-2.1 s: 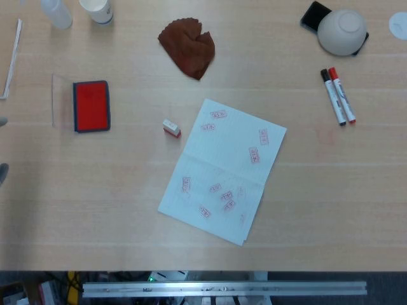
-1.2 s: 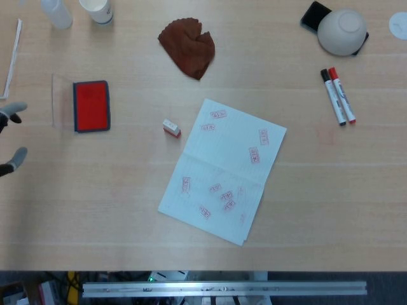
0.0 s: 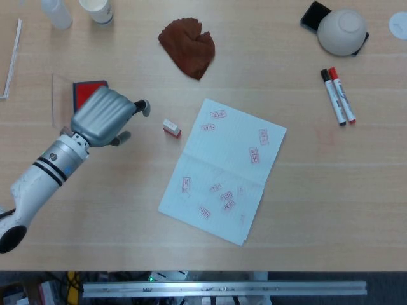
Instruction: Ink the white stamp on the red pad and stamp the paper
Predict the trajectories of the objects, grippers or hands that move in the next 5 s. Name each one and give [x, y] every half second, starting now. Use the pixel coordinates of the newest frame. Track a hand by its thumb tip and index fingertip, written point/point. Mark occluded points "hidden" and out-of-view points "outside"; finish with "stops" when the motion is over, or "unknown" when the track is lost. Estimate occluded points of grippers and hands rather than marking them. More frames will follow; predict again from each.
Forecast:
white stamp with red base: [172, 128] [172, 128] [172, 128] [171, 129] [170, 131] [168, 134] [168, 135] [168, 136] [169, 135] [149, 122] [112, 108]
silver robot hand: [128, 134]/[146, 114] [151, 137]/[169, 118] [164, 134]/[182, 117] [167, 134]/[182, 119] [165, 136]/[177, 125] [164, 138]/[176, 129] [163, 139]/[176, 130] [163, 140]/[176, 132] [163, 139]/[176, 130] [143, 125]/[156, 116] [106, 110]/[119, 102]

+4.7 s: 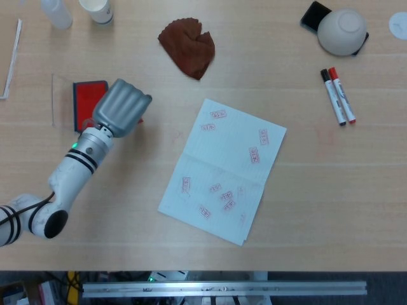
white stamp with red base: [135, 114] [97, 104] [95, 104] [95, 104] [101, 105] [139, 121] [185, 144] [202, 153] hidden hidden hidden
silver robot hand: [130, 117]/[142, 109] [90, 105]/[104, 97] [89, 106]/[103, 98] [88, 106]/[102, 98] [94, 106]/[108, 98] [132, 121]/[145, 113] [178, 144]/[193, 137] [197, 152]/[212, 145] [199, 149]/[213, 142] stops

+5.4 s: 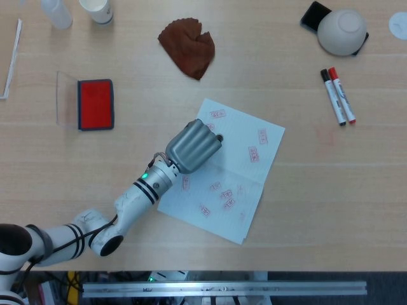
silver robot hand: [200, 148]/[215, 141] [188, 135]/[204, 126] [162, 130]/[177, 121] [171, 147]/[188, 138] [188, 168]/[205, 160] [187, 173]/[203, 166] [187, 173]/[203, 166] [189, 172]/[204, 165] [181, 154]/[198, 146] [159, 142]/[175, 134] [134, 132]/[149, 123]

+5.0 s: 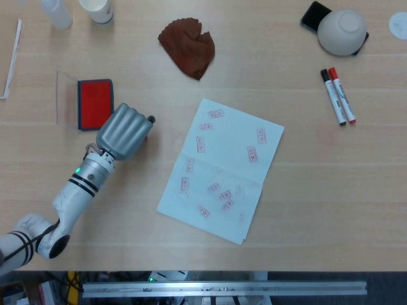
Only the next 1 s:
silver robot hand: [134, 132]/[149, 123] [134, 132]/[156, 115] [101, 120]/[121, 89]

